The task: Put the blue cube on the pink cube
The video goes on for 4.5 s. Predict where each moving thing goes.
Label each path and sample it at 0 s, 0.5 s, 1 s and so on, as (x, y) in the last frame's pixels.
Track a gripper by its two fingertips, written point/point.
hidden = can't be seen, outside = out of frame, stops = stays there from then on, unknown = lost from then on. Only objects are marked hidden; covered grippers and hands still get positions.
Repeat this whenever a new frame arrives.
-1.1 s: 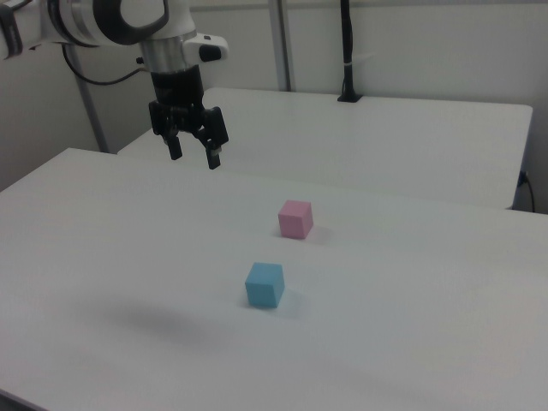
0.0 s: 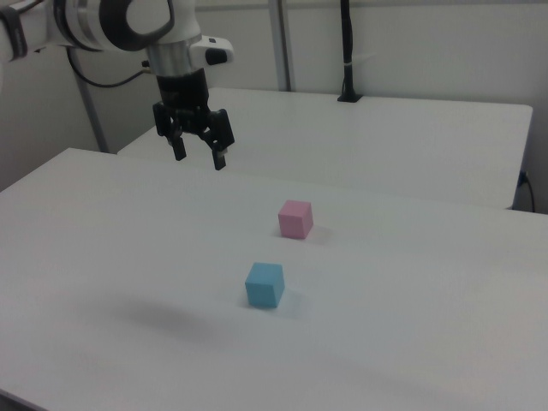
blue cube: (265, 285) (265, 285) (265, 285) (269, 268) (277, 238) (285, 207) (287, 195) (287, 195) (290, 195) (292, 195)
gripper: (221, 168)/(185, 159) (275, 228)/(238, 222) (286, 279)/(245, 276) (285, 281)/(246, 280) (278, 242)/(254, 239) (295, 195)/(273, 191) (302, 199)/(283, 196) (305, 196)/(274, 191) (272, 163)/(241, 155) (207, 175)/(172, 168)

